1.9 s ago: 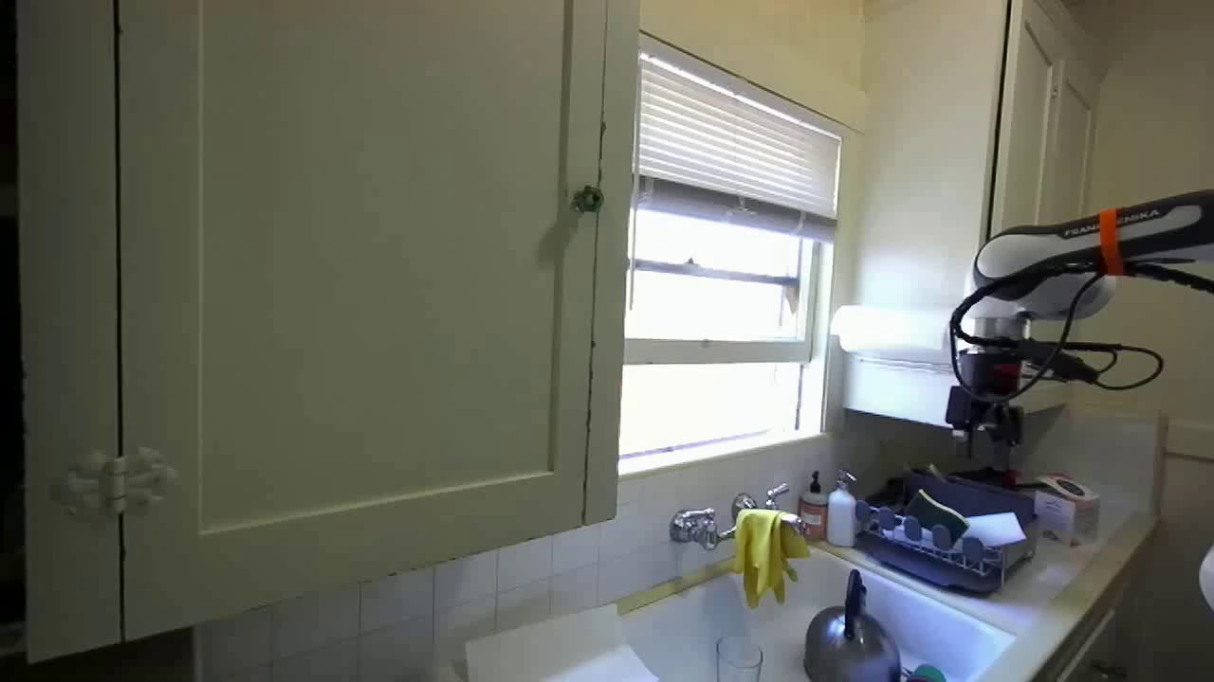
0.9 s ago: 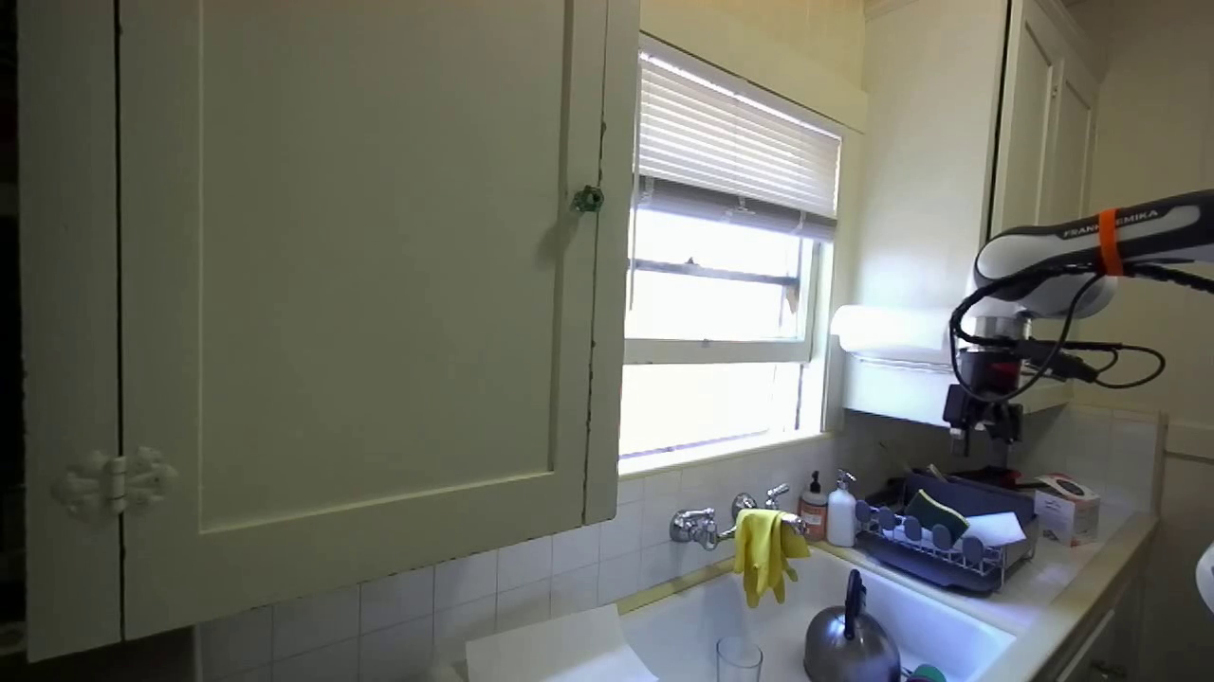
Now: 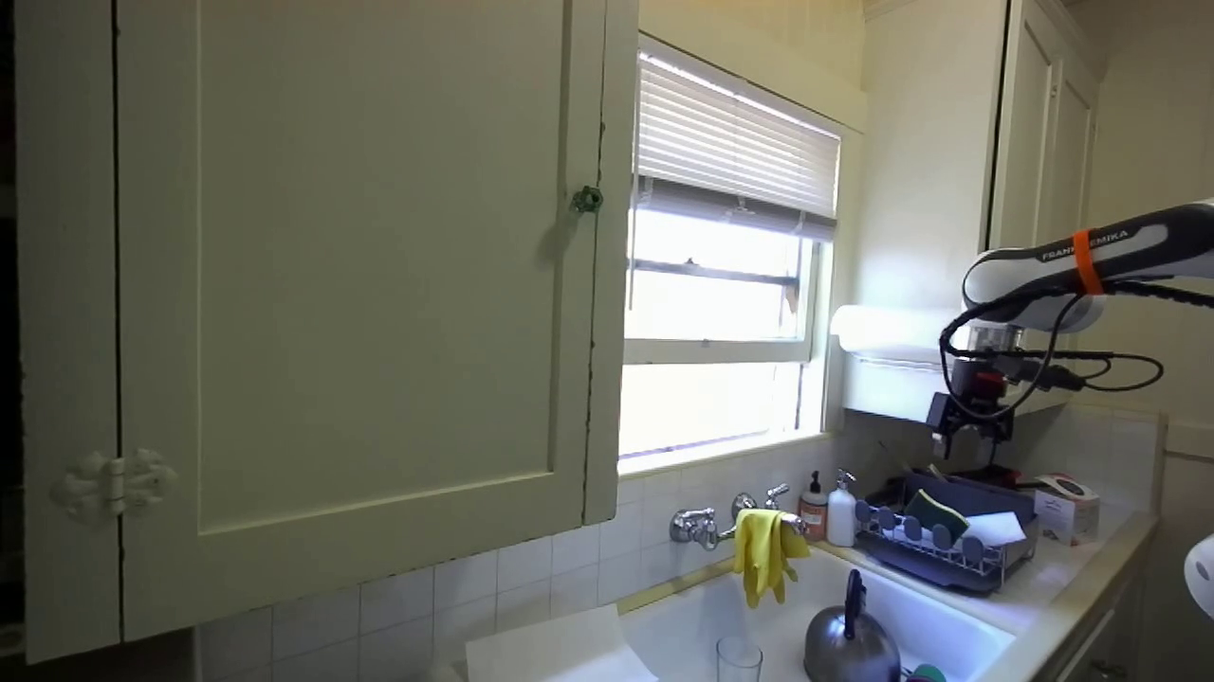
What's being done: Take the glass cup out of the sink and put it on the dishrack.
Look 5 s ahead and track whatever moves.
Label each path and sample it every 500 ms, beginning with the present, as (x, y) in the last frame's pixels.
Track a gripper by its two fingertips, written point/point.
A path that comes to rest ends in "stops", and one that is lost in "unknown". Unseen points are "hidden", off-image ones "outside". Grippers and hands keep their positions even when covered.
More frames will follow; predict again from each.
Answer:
gripper: (984, 464)/(944, 460) (946, 484)/(901, 476) (900, 573)/(852, 571) (885, 572)/(838, 568) (851, 613)/(803, 605) (822, 636)/(777, 632) (808, 636)/(763, 628) (788, 659)/(744, 650) (773, 674)/(734, 667) (751, 677)/(737, 675) outside

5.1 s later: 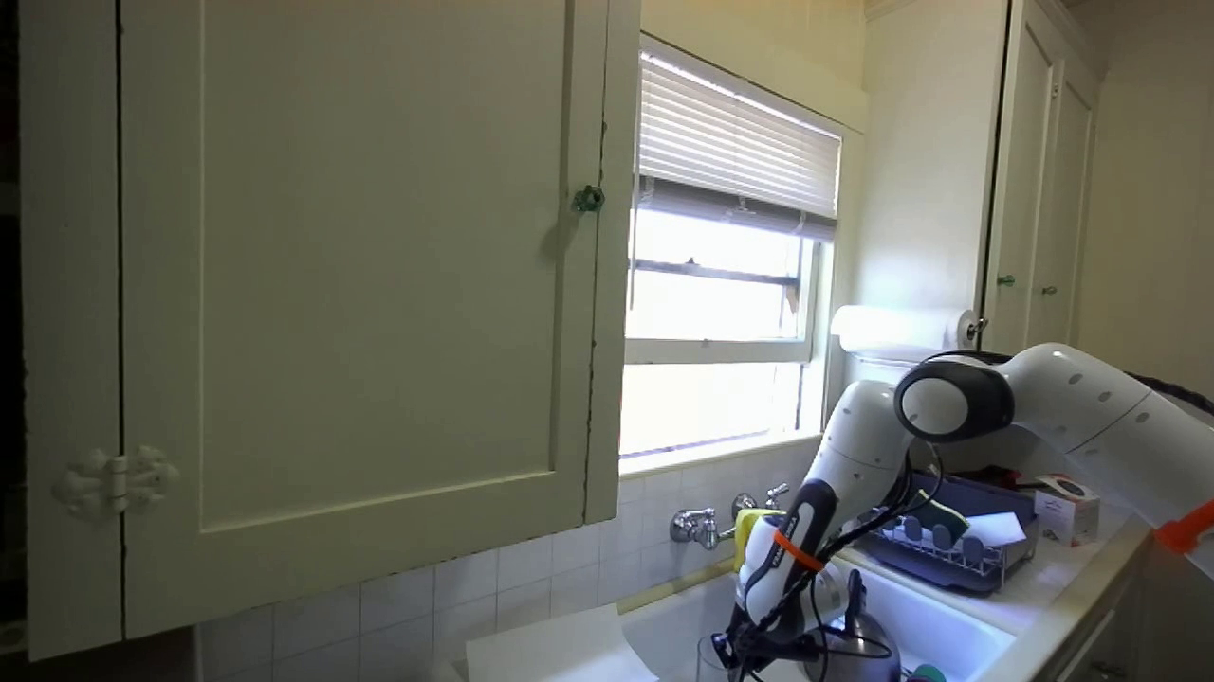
clear glass cup: (719, 667) (728, 650) (778, 625) (833, 617) (847, 607) (860, 589) (883, 559) (906, 529) (926, 499) (947, 477) (970, 467)
gripper: outside (746, 653)/(743, 653) (799, 625)/(795, 624) (864, 621)/(859, 620) (866, 618)/(862, 616) (891, 601)/(886, 599) (932, 578)/(928, 576) (933, 548)/(929, 546) (931, 488)/(928, 485) (955, 455)/(952, 452) (977, 461)/(974, 458)

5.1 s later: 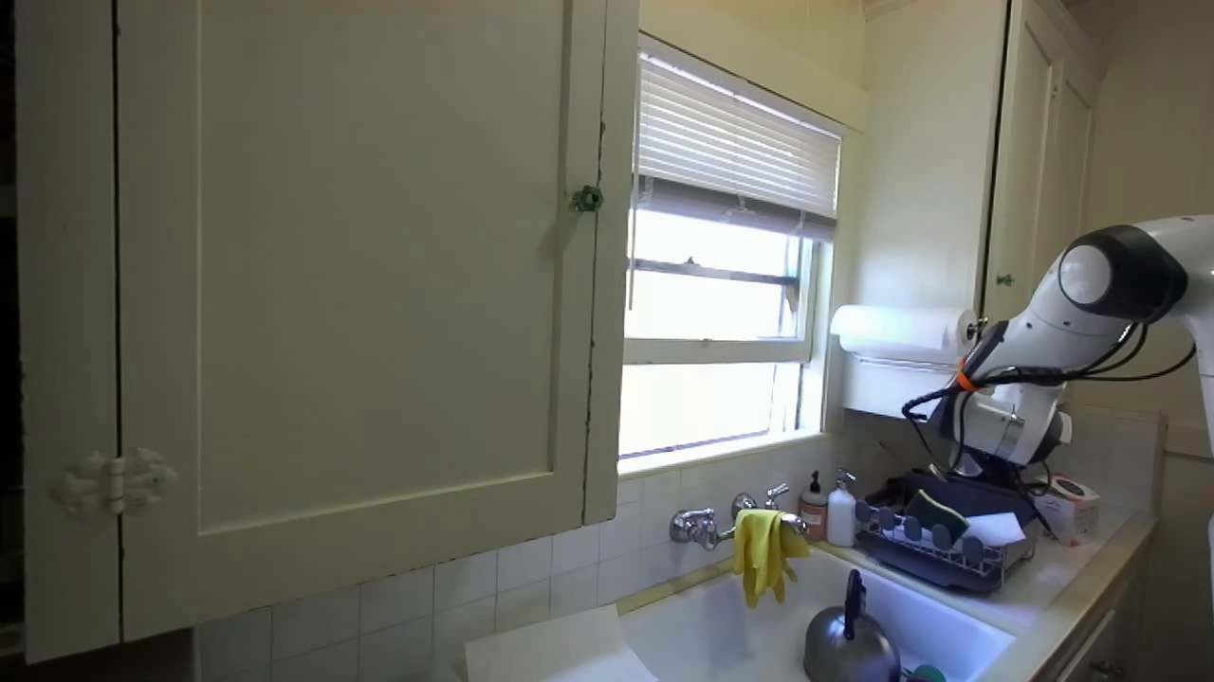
clear glass cup: (973, 466) (985, 459) (965, 462) (949, 471) (950, 480) (950, 488) (954, 504) stops
gripper: (984, 463)/(982, 460) (1005, 467)/(1002, 464) (984, 477)/(982, 474) (962, 482)/(960, 479) (962, 496)/(960, 494) (960, 504)/(958, 501) (961, 529)/(960, 526) (967, 536)/(964, 531) (974, 524)/(958, 505) (973, 491)/(952, 465) (986, 493)/(956, 467)

